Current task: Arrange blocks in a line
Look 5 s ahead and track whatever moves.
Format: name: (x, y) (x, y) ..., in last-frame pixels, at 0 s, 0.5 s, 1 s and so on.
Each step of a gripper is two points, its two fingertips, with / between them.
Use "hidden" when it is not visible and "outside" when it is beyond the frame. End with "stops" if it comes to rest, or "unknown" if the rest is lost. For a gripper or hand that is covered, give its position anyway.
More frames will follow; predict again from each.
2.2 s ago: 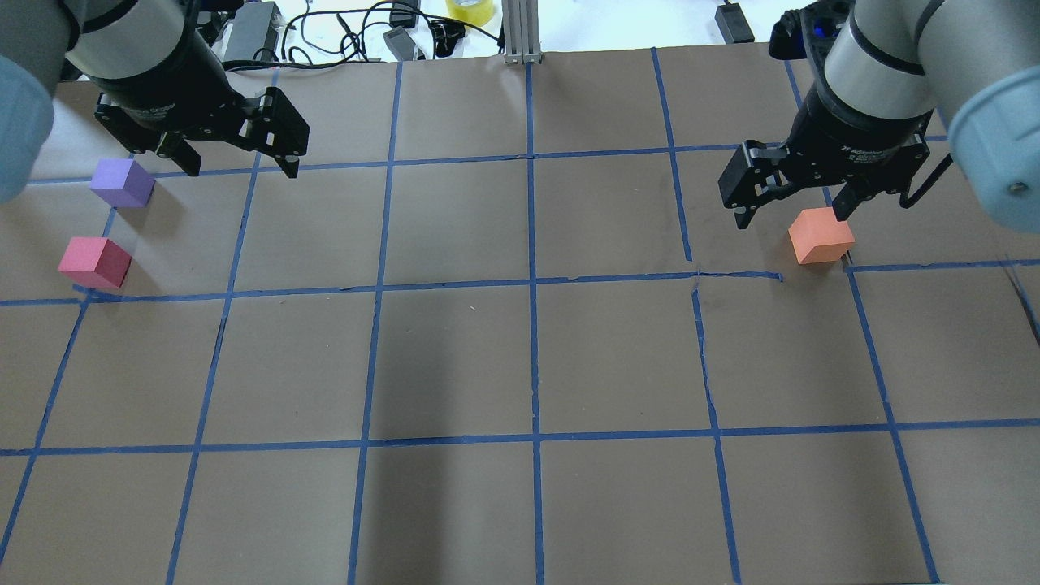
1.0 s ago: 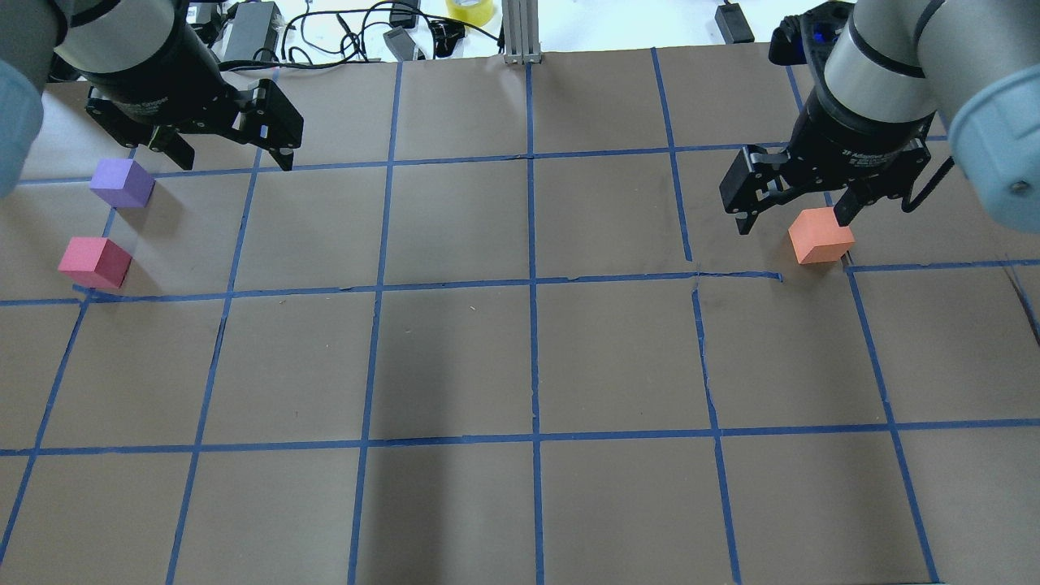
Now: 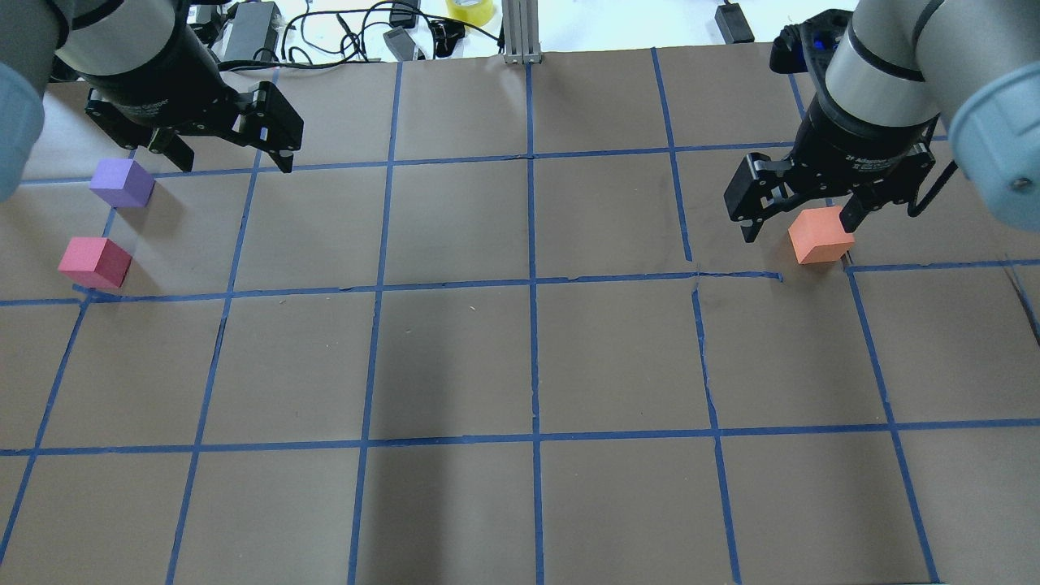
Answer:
orange block: (821, 236) (821, 236) (821, 236) (821, 236) (821, 236) (821, 236) (821, 236) (821, 236) (821, 235) (820, 230) (802, 212)
robot's right gripper: (751, 232)/(842, 223) (756, 226)/(846, 218) (766, 224)/(858, 216) (817, 193)/(911, 179) (825, 155)/(909, 149) (814, 192)/(882, 192) (812, 204)/(876, 206) (802, 221)/(862, 218) (799, 235)/(850, 232) (808, 229)/(843, 227) (773, 206)/(810, 204)

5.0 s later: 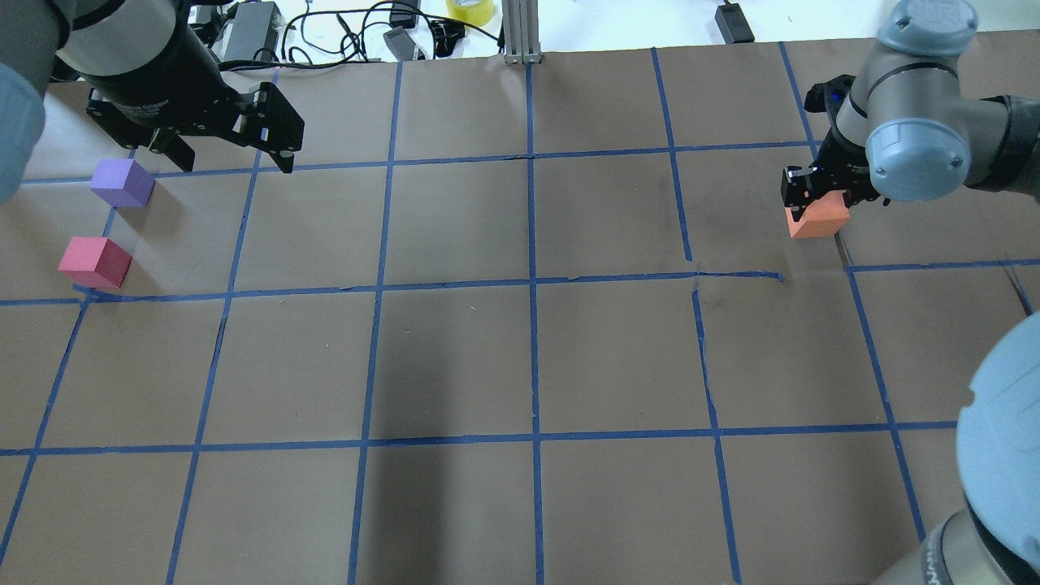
orange block: (816, 213) (654, 204) (556, 220) (524, 231) (510, 235) (499, 234) stops
robot's left gripper: (197, 165)/(287, 166) (196, 165)/(287, 166) (196, 165)/(287, 166) (197, 165)/(287, 166) (199, 166)/(290, 166) (200, 166)/(290, 166) (204, 169)/(293, 170) (233, 168)/(315, 168) (277, 162)/(349, 162) (345, 171)/(409, 169) (430, 185)/(489, 178)
robot's right gripper: (781, 208)/(819, 206) (640, 197)/(676, 201) (537, 217)/(571, 223) (505, 233)/(538, 236) (494, 240)/(527, 242) (476, 227)/(527, 229) (486, 198)/(545, 201) (566, 150)/(636, 152) (672, 140)/(747, 133) (711, 145)/(789, 136) (736, 168)/(821, 156)

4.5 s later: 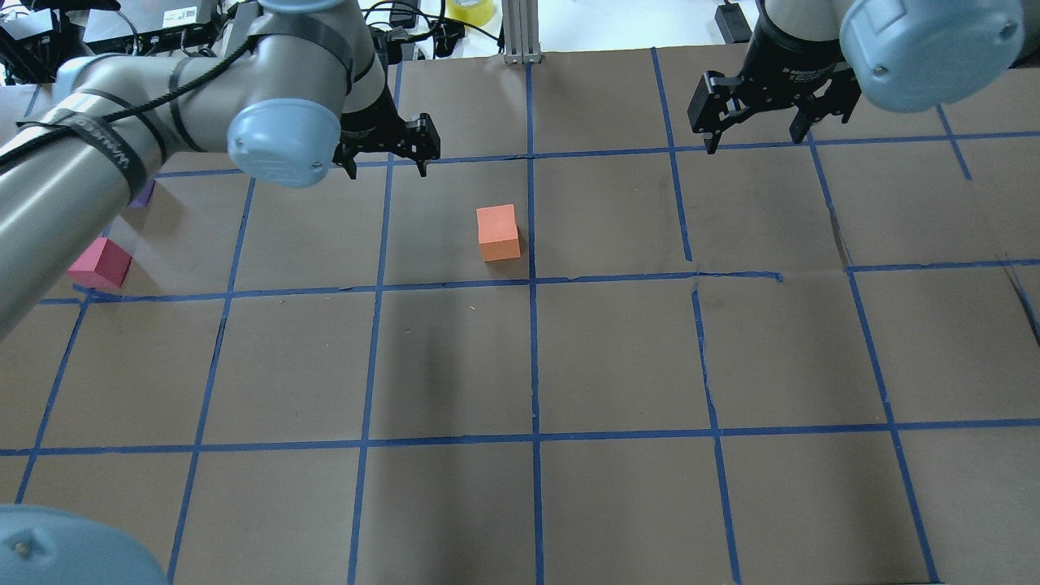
orange block: (499, 234) (499, 234) (499, 234) (499, 234) (499, 234) (496, 233) (471, 214) (341, 190) (153, 183) (109, 191) (96, 200)
robot's left gripper: (352, 173)/(416, 170) (436, 187)/(495, 180) (474, 203)/(530, 196) (474, 213)/(529, 209) (470, 227)/(524, 224) (481, 233)/(511, 231) (455, 207)/(485, 202) (319, 177)/(349, 174) (130, 178)/(162, 180) (56, 170)/(88, 173) (73, 192)/(103, 192)
robot's right gripper: (715, 145)/(793, 136) (737, 172)/(822, 160) (736, 197)/(821, 186) (735, 212)/(821, 202) (726, 210)/(811, 202) (720, 204)/(804, 196) stops

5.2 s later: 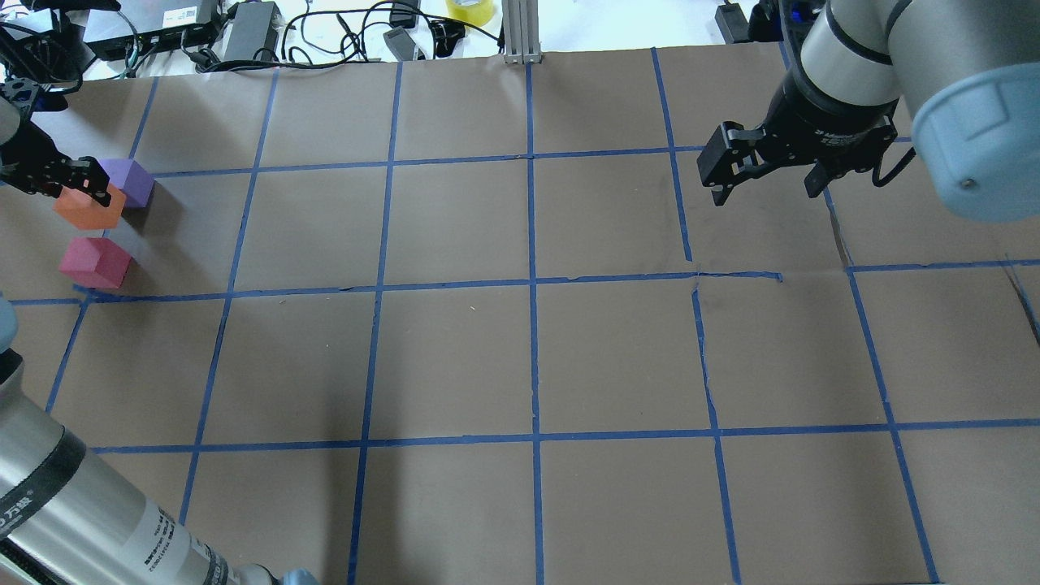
orange block: (89, 205) (94, 209) (105, 217) stops
robot's left gripper: (76, 201)/(105, 200) (78, 205)/(108, 203) (90, 214)/(119, 214) (97, 220)/(125, 219) (97, 218)/(125, 218) (97, 217)/(124, 217) (97, 219)/(124, 219) (83, 220)/(132, 222) (57, 198)/(112, 203) outside/(62, 154) outside

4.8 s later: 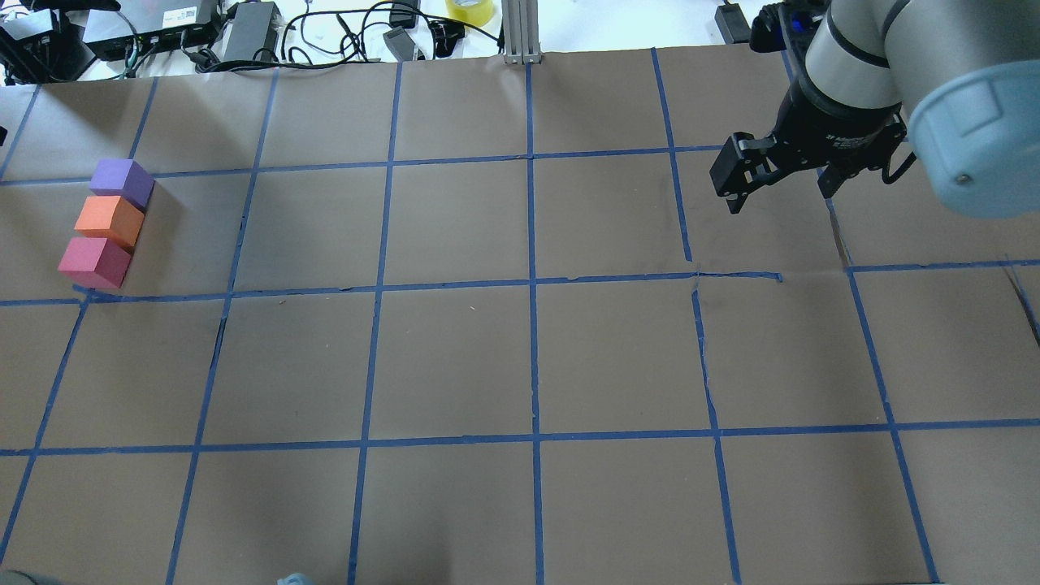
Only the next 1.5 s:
robot's left gripper: outside/(7, 140) outside (75, 135)/(164, 132) (232, 165)/(320, 151)

